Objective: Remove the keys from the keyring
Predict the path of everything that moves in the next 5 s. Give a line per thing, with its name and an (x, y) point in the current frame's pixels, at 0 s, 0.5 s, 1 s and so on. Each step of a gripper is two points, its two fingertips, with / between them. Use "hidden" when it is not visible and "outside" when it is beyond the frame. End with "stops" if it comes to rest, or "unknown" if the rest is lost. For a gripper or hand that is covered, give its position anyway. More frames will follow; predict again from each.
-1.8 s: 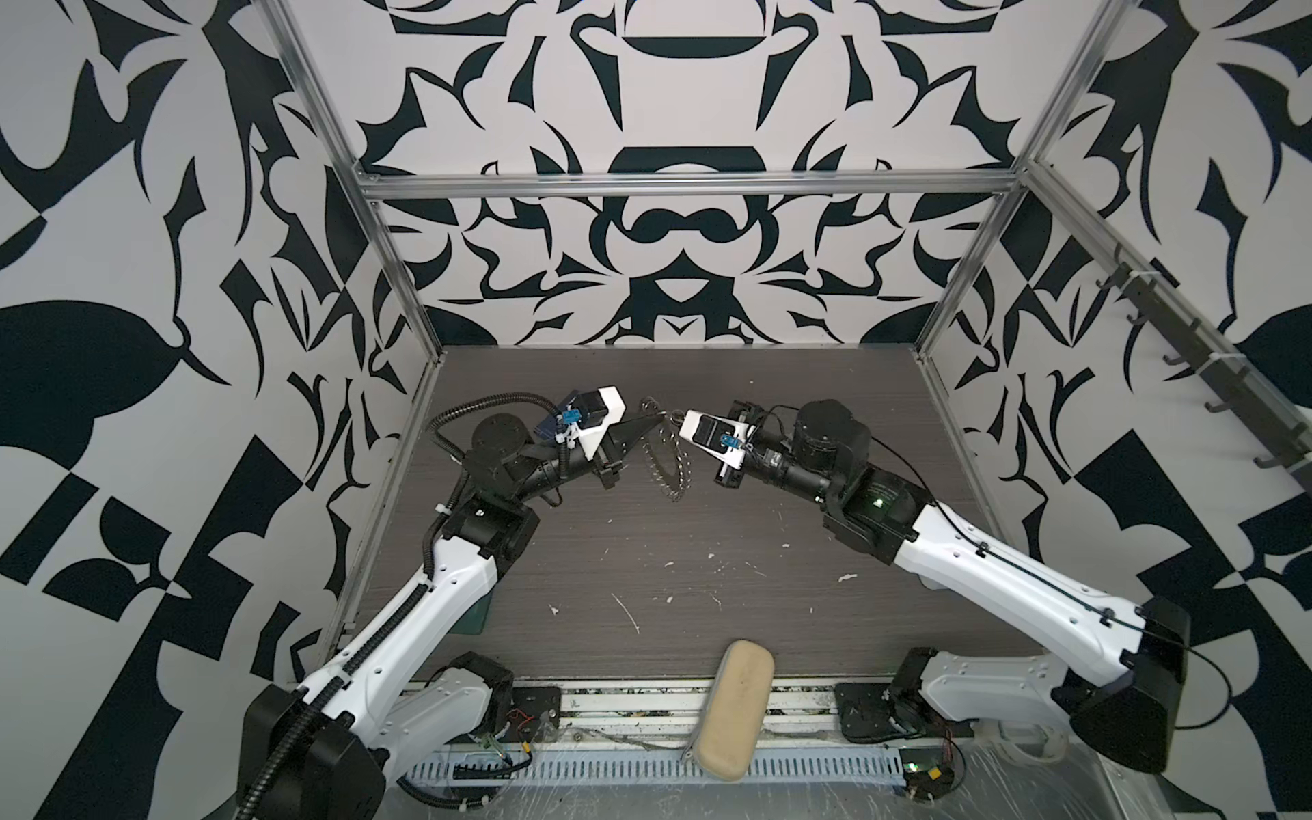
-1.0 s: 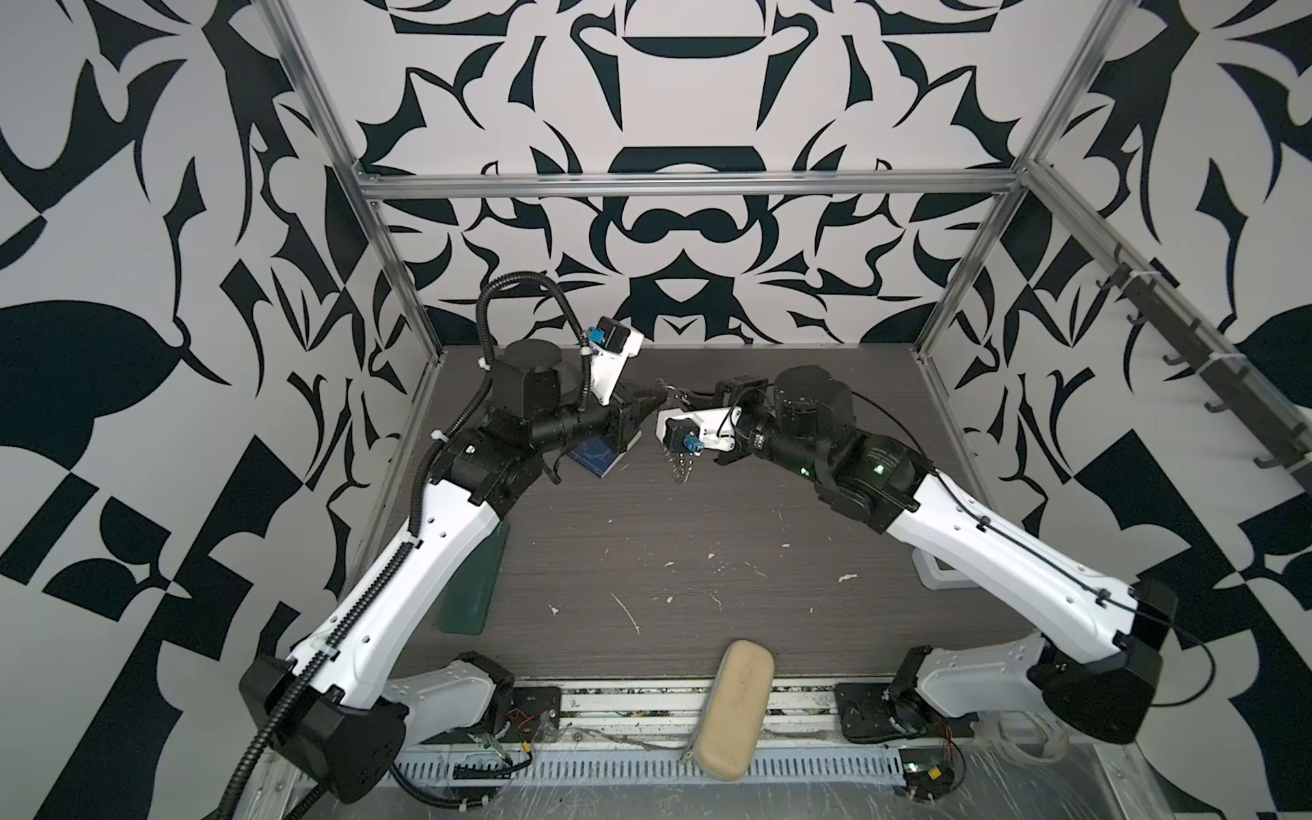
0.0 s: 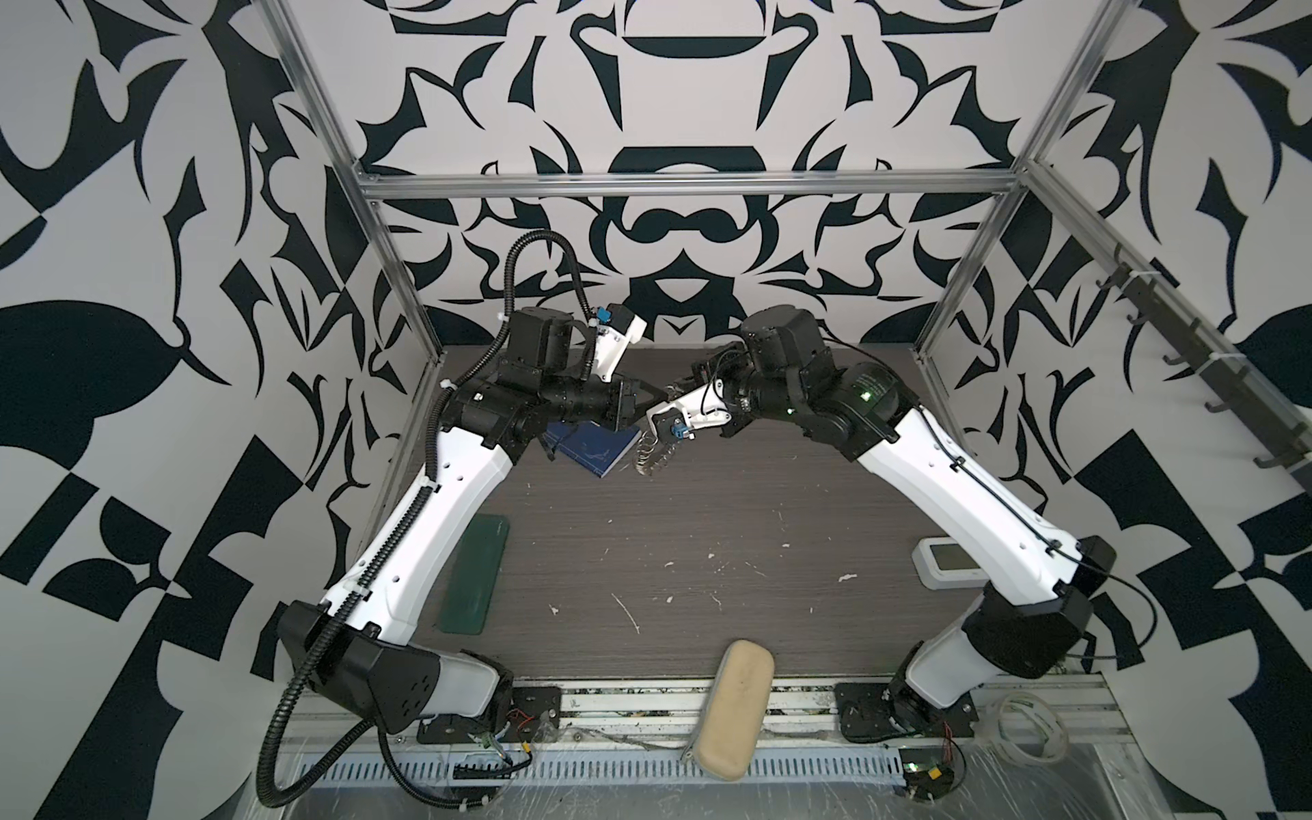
large metal keyring with small rings and keys: (658, 433) (658, 428) (668, 428) (679, 428) (683, 454) (680, 465) (677, 459) (674, 461) (668, 472) stops
robot's left gripper: (664, 398)/(664, 398) (666, 393)/(666, 393) (672, 389)/(672, 389) (670, 391)/(671, 391) (670, 416)/(670, 417) (673, 439)/(673, 439) stops
robot's right gripper: (677, 387)/(676, 385) (674, 379)/(674, 377) (672, 373)/(672, 371) (690, 385)/(690, 384) (694, 416)/(694, 414) (693, 445)/(694, 443) (696, 459)/(702, 436) (700, 451)/(707, 431) (691, 449)/(698, 430) (675, 452)/(681, 433) (673, 442)/(676, 435)

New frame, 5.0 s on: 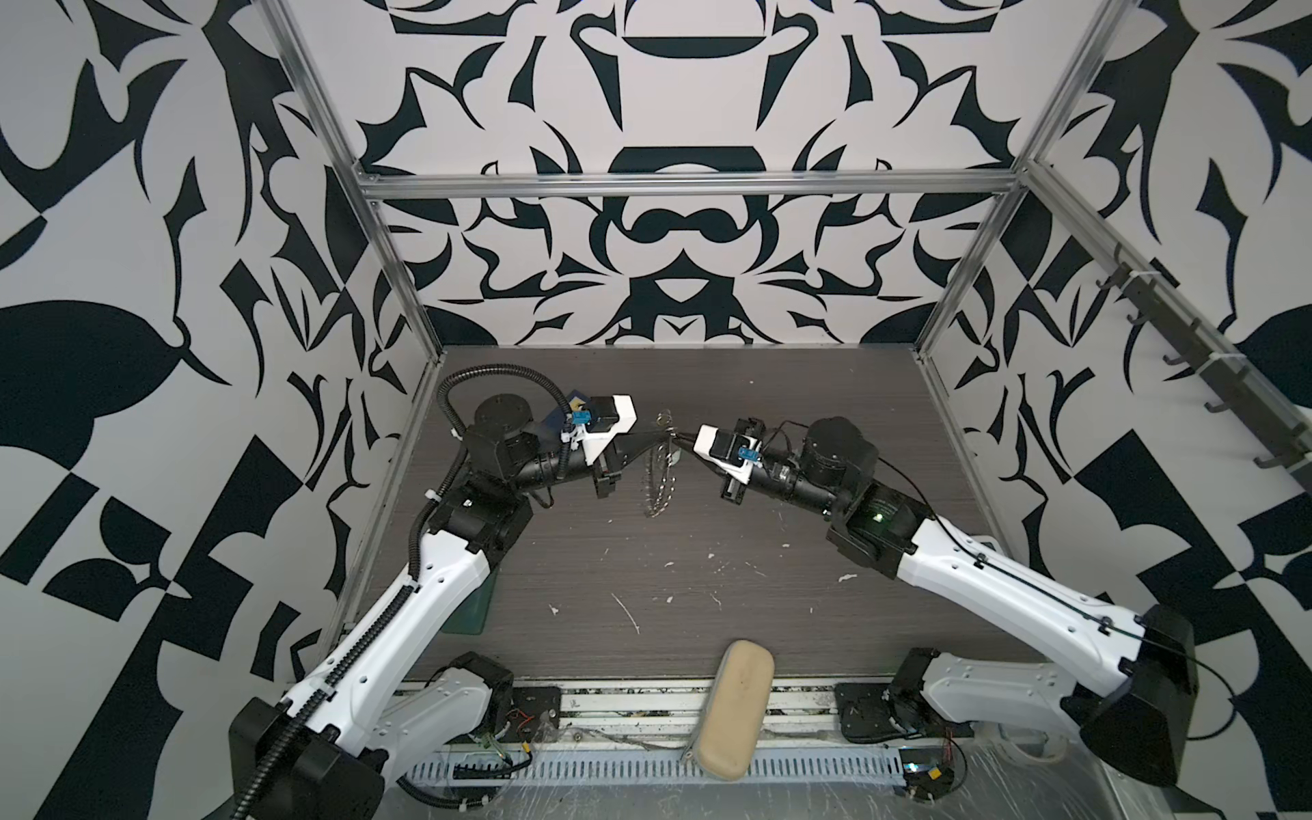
large metal keyring with small rings and keys: (662, 465) (677, 464) (677, 469) (678, 481) (674, 502) (663, 521) (661, 529) (662, 533) (655, 535) (655, 534) (670, 528)
robot's left gripper: (669, 434)/(669, 434) (667, 434)/(668, 434) (668, 435)/(668, 436) (668, 437)/(668, 438) (665, 475)/(665, 475) (665, 496)/(665, 496) (664, 504)/(664, 504) (664, 505)/(664, 506) (663, 508)/(663, 508) (661, 506)/(661, 507) (660, 497)/(660, 498)
robot's right gripper: (674, 441)/(676, 435) (683, 438)/(683, 438) (688, 441)/(688, 441) (681, 458)/(685, 441) (703, 467)/(708, 447) (696, 500)/(697, 479) (685, 514)/(684, 492) (671, 522)/(669, 501) (666, 525)/(664, 510) (678, 522)/(677, 519) (685, 505)/(685, 503)

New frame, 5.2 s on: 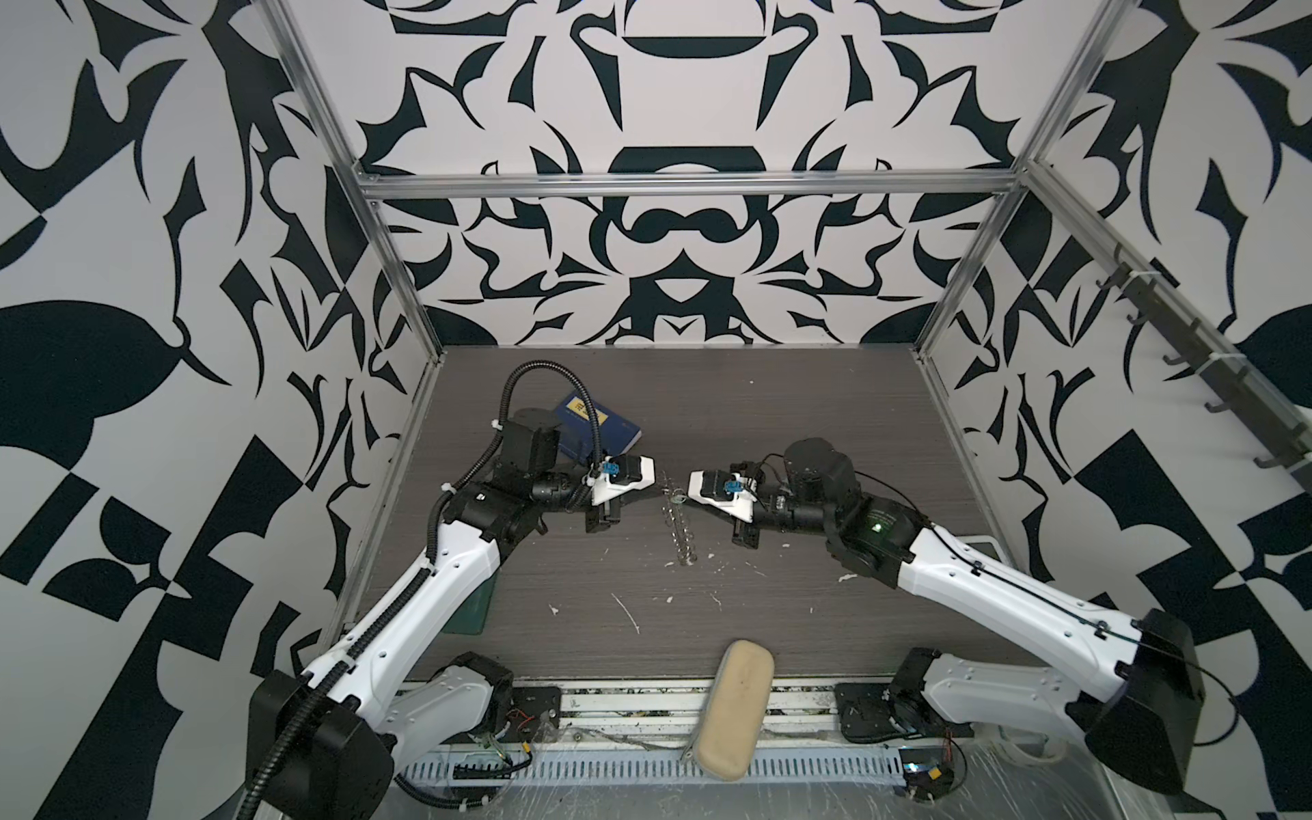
large metal keyring with small rings and keys: (679, 525) (662, 507) (657, 501) (665, 497) (668, 493) (675, 512) (675, 522) (676, 528) (671, 527) (674, 523) (667, 514)
robot's left gripper: (661, 489)/(661, 489) (667, 475)/(667, 476) (669, 469)/(669, 469) (667, 463)/(668, 463) (667, 462)/(668, 463) (672, 484)/(673, 484) (673, 497)/(673, 498) (672, 499)/(672, 500) (672, 499)/(672, 500) (670, 496)/(670, 496) (668, 481)/(668, 481)
robot's right gripper: (685, 500)/(685, 498) (685, 494)/(685, 492) (677, 499)/(679, 487) (672, 504)/(676, 487) (681, 494)/(686, 472) (699, 487)/(701, 467) (692, 501)/(692, 481) (682, 512)/(680, 494) (681, 511)/(681, 505) (683, 504)/(683, 504) (688, 491)/(688, 491)

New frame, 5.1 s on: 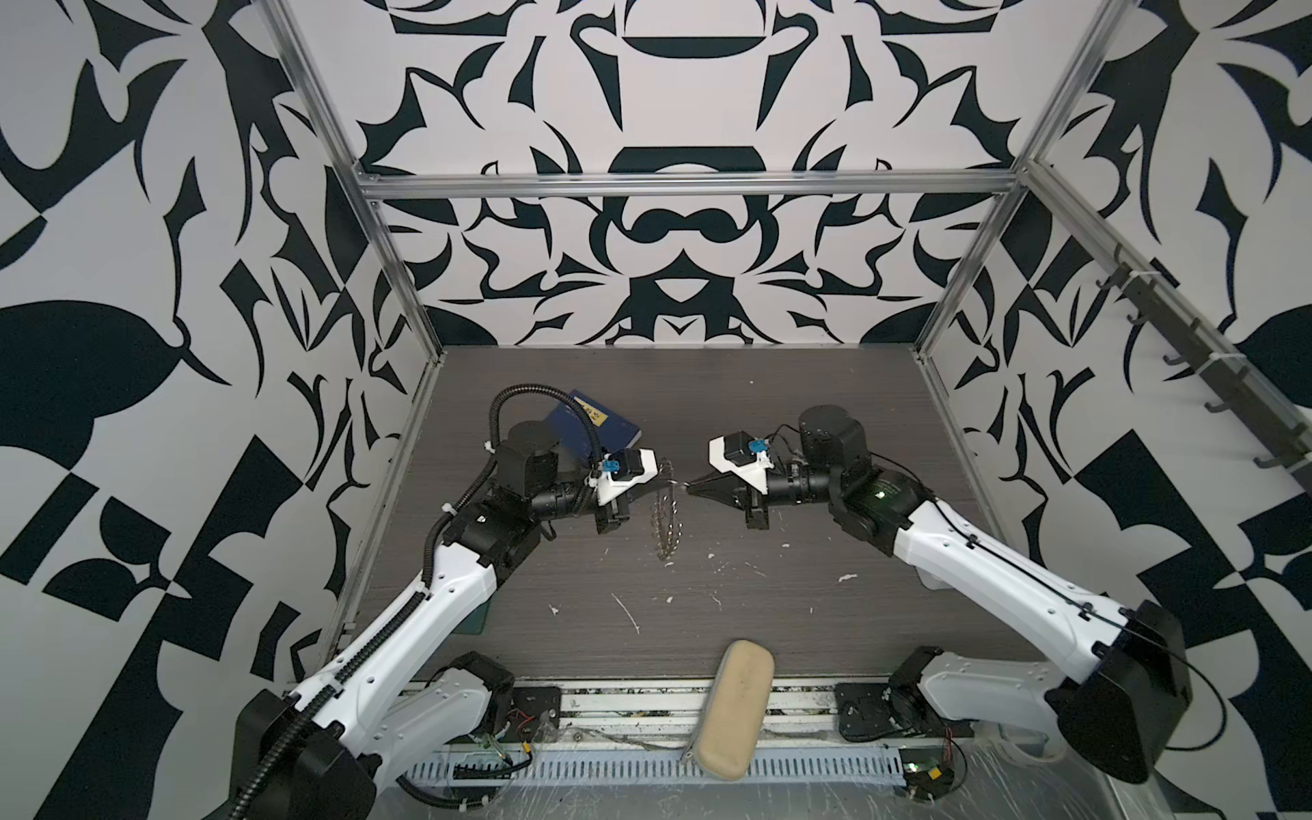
large metal keyring with small rings and keys: (666, 512) (666, 500) (665, 497) (666, 497) (664, 494) (664, 480) (695, 478) (687, 474) (687, 475) (692, 476) (695, 468)
robot's left gripper: (668, 479)/(668, 480) (668, 467)/(668, 467) (668, 463)/(668, 464) (669, 457)/(669, 457) (668, 456)/(668, 457) (665, 453)/(666, 453) (664, 456)/(664, 457) (661, 469)/(663, 474) (668, 454)/(675, 468) (686, 454)/(694, 472) (686, 436)/(694, 448)
robot's right gripper: (688, 490)/(688, 490) (686, 483)/(686, 482) (686, 479)/(686, 479) (686, 473)/(686, 473) (682, 473)/(682, 472) (686, 464)/(686, 463) (690, 454)/(690, 454) (688, 448)/(688, 447) (691, 449)/(691, 448) stops

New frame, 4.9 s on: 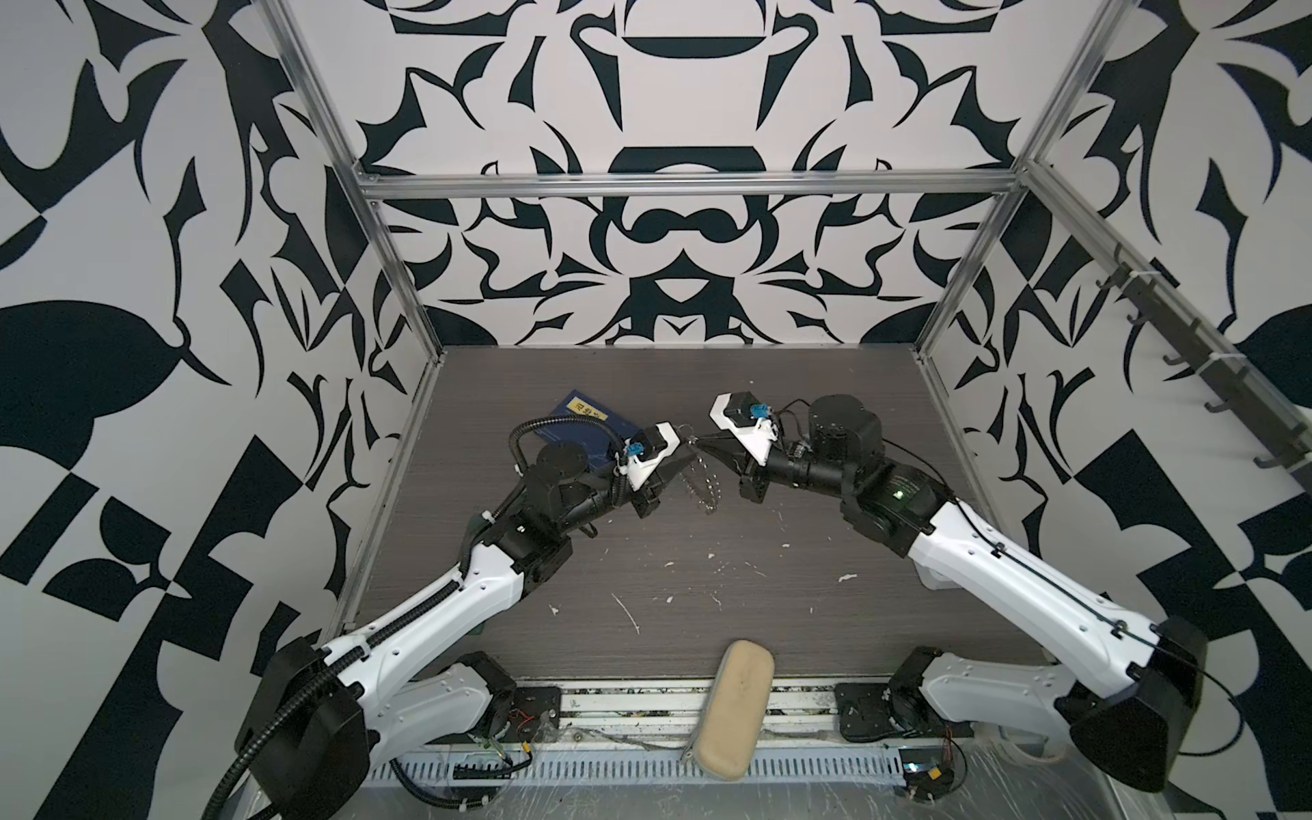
large metal keyring with small rings and keys: (697, 467) (689, 469) (676, 488) (681, 484) (685, 478) (679, 471) (675, 471) (672, 463) (689, 471) stops
robot's left gripper: (685, 440)/(695, 455) (688, 440)/(688, 441) (678, 448)/(678, 448) (675, 449)/(676, 449) (674, 446)/(674, 447) (674, 431)/(674, 432) (674, 431)/(674, 432) (676, 434)/(677, 434) stops

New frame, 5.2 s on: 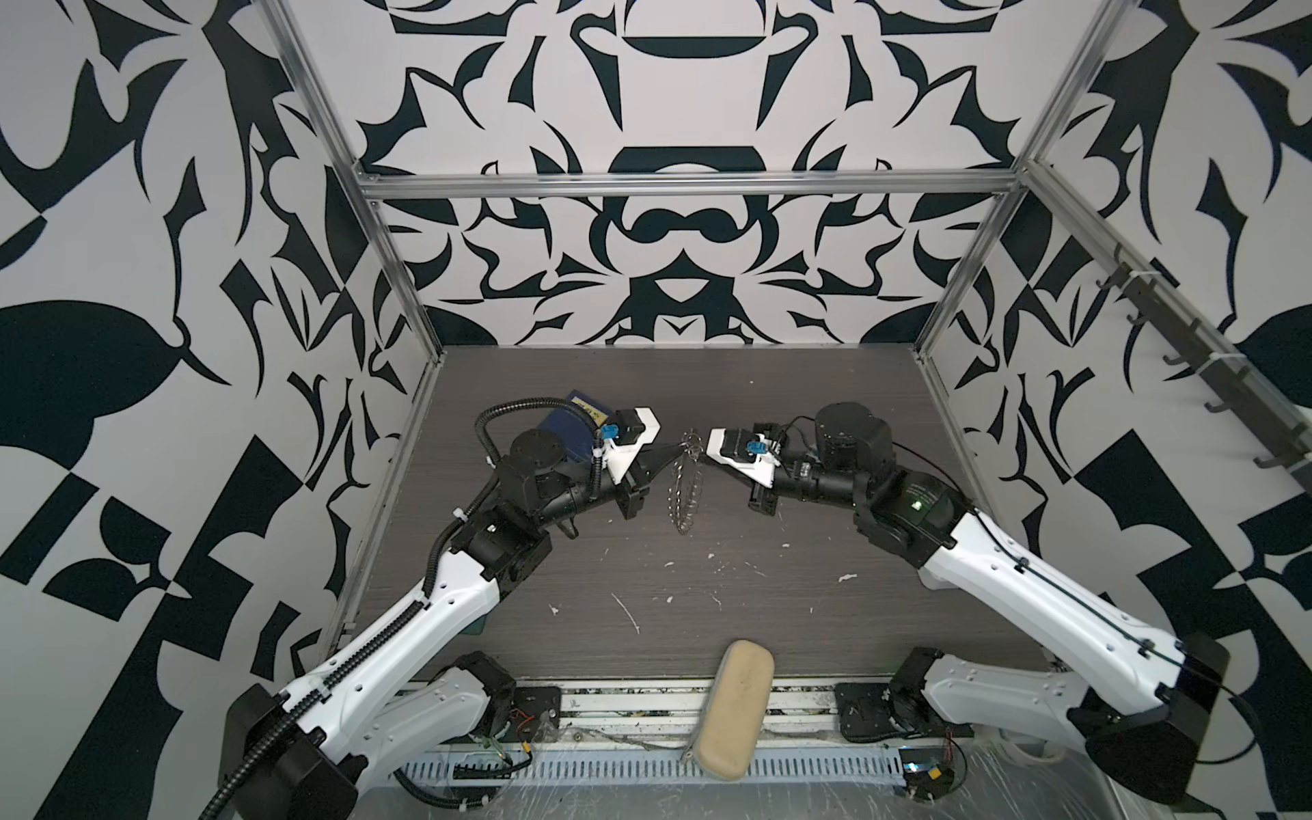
large metal keyring with small rings and keys: (685, 482) (684, 476) (686, 487) (687, 504) (674, 506) (670, 515) (666, 516) (663, 516) (660, 515) stops
robot's left gripper: (680, 445)/(680, 446) (680, 443)/(680, 444) (668, 441)/(668, 441) (675, 466)/(675, 466) stops
robot's right gripper: (700, 459)/(700, 459) (697, 470)/(700, 460) (707, 466)/(713, 449) (692, 474)/(696, 454) (690, 484)/(693, 462) (681, 493)/(683, 475) (680, 489)/(681, 479) (679, 487)/(679, 481) (679, 491)/(679, 479) (679, 487)/(680, 480) (683, 480)/(683, 479)

